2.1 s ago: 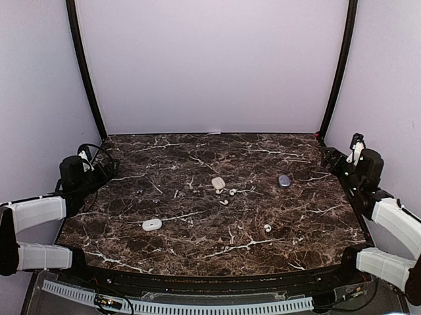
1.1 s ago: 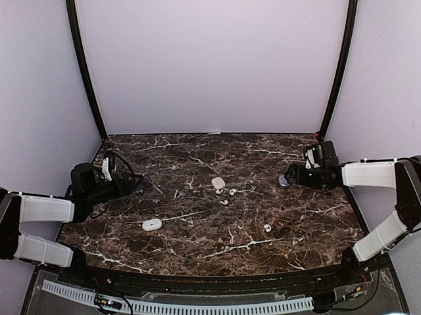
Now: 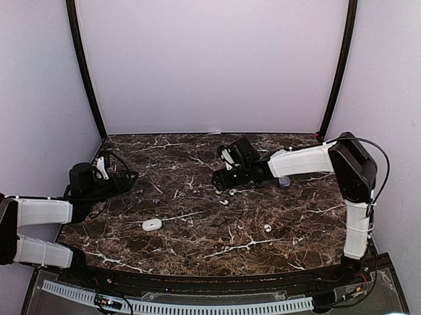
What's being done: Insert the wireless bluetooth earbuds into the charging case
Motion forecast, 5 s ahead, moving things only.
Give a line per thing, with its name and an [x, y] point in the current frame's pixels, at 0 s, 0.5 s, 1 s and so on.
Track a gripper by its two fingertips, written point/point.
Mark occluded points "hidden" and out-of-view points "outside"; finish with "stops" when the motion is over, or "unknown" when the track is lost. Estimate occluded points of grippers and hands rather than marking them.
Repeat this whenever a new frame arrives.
beige charging case: hidden hidden hidden hidden [216, 182] [211, 194] [210, 220] [210, 220] [210, 220] [210, 220] hidden
left gripper: [138, 173]/[135, 179] [139, 172]/[135, 179] [137, 171]/[134, 177] [144, 171]/[140, 177] [164, 174]/[161, 178] [188, 178]/[185, 181] [198, 190]/[196, 195] [200, 213]/[197, 217] [196, 218]/[193, 222] [178, 204]/[175, 207] [174, 196]/[171, 199]
right gripper: [213, 178]/[216, 188] [210, 179]/[215, 190] [210, 180]/[215, 190] [215, 180]/[215, 189] [219, 179]/[212, 188] [212, 187]/[208, 196] [211, 207]/[215, 214] [222, 207]/[225, 213] [219, 209]/[222, 215] [209, 215]/[213, 224] [205, 218]/[211, 227]

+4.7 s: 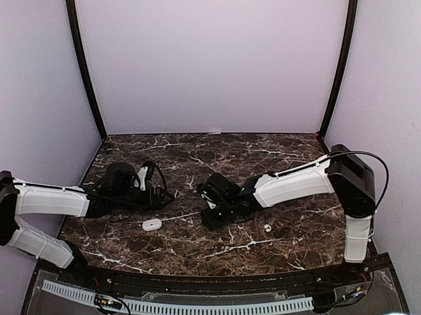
beige charging case: hidden hidden [209, 199] [206, 206] [204, 211] [204, 212] [208, 207] [207, 207] [205, 209] stops
left gripper: [174, 197]/[172, 201] [173, 194]/[170, 198] [181, 196]/[184, 221] [197, 196]/[196, 219] [206, 202]/[203, 217] [209, 207]/[204, 218] [210, 207]/[206, 213] [208, 206]/[206, 212] [206, 205]/[205, 214] [205, 204]/[205, 214] [200, 203]/[200, 220]
right gripper: [205, 218]/[210, 227] [206, 219]/[211, 227] [208, 197]/[209, 204] [206, 204]/[207, 210] [205, 209]/[206, 215] [215, 195]/[218, 201] [225, 186]/[225, 198] [222, 193]/[221, 204] [214, 206]/[214, 213] [211, 207]/[211, 214] [209, 206]/[208, 212]

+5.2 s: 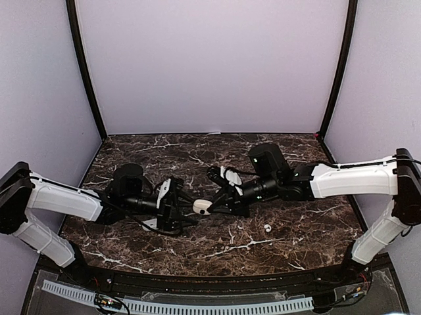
beige charging case: [202, 207] [202, 206] [201, 205] [202, 208] [202, 210] [204, 214] [199, 218] [190, 211] [187, 210] stops
left gripper: [197, 203]/[198, 223] [198, 203]/[200, 218] [199, 204]/[202, 212] [200, 206]/[202, 214] [200, 208]/[202, 216] [201, 213]/[202, 221] [195, 218]/[197, 225] [187, 212]/[189, 218] [184, 211]/[186, 217] stops
right gripper: [209, 205]/[208, 211] [208, 205]/[208, 211] [208, 204]/[207, 210] [208, 204]/[207, 211] [207, 203]/[206, 212] [212, 192]/[210, 202] [217, 191]/[218, 197] [229, 195]/[230, 200] [232, 203]/[232, 209] [235, 208]/[232, 214] [229, 204]/[227, 210]

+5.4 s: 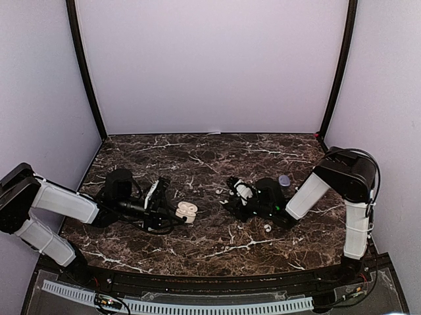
beige charging case: [186, 212] [186, 212] [187, 212] [191, 215] [195, 218] [200, 221] [202, 224] [202, 225] [202, 229] stops
beige earbud: [224, 202] [224, 202] [225, 204] [224, 208] [222, 212] [219, 213] [218, 218] [220, 224] [217, 222] [216, 224] [223, 234]
left gripper: [183, 213]/[185, 220] [183, 213]/[185, 220] [184, 213]/[186, 220] [188, 215]/[189, 223] [192, 217]/[193, 226] [196, 220]/[197, 229] [197, 222]/[199, 232] [197, 223]/[199, 233] [197, 227]/[199, 237] stops
right gripper: [224, 200]/[223, 206] [224, 200]/[223, 205] [225, 202]/[225, 206] [225, 206]/[225, 210] [224, 210]/[224, 214] [221, 211]/[221, 215] [220, 216]/[220, 220] [222, 222]/[222, 225] [219, 221]/[220, 224] [218, 222]/[219, 225] [225, 232]/[226, 236]

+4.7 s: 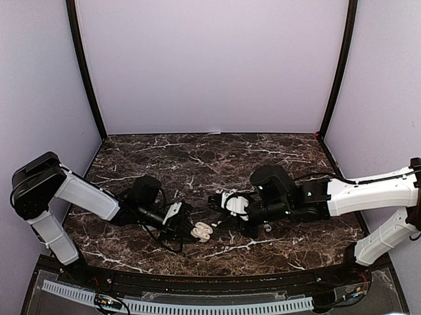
beige charging case: [201, 232] [202, 231] [204, 230] [207, 230] [208, 233] [207, 234] [206, 238] [205, 238] [205, 239] stops
beige earbud: [215, 224] [223, 233] [222, 233] [222, 239] [222, 244] [219, 244] [216, 242] [214, 242] [212, 242] [210, 244] [208, 246]
right gripper: [218, 223]/[218, 226] [225, 231]/[226, 235] [224, 230]/[225, 234] [223, 236]/[225, 240] [224, 241]/[226, 245] [220, 241]/[222, 245] [217, 240]/[219, 243] [215, 239]/[217, 243] [213, 239]/[215, 243] [211, 242]/[213, 246] [209, 243]/[211, 247]

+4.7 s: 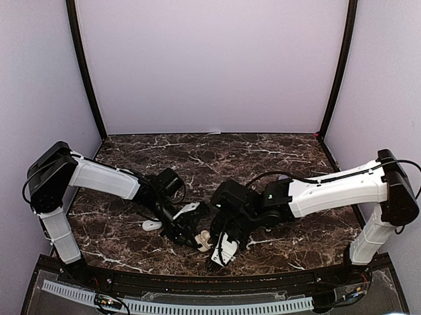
beige charging case: [203, 241] [203, 242] [202, 242] [202, 242] [202, 241] [203, 240] [199, 236] [194, 234] [189, 233] [187, 229] [182, 219]
beige earbud: [209, 245] [207, 247] [206, 247] hidden hidden hidden hidden [197, 238] [192, 238] [191, 234] [187, 222]
left gripper: [198, 236]/[200, 247] [197, 237]/[199, 247] [197, 237]/[199, 247] [197, 237]/[199, 247] [197, 237]/[199, 247] [197, 236]/[199, 246] [194, 233]/[195, 244] [189, 231]/[190, 243] [184, 232]/[185, 243] [182, 229]/[184, 239] [178, 219]/[181, 228]
right gripper: [210, 242]/[212, 246] [208, 244]/[210, 247] [206, 244]/[209, 247] [205, 244]/[208, 247] [202, 241]/[207, 245] [203, 235]/[211, 242] [220, 199]/[219, 223] [236, 164]/[221, 194] [223, 184]/[226, 195] [219, 193]/[224, 201] [219, 205]/[223, 210]

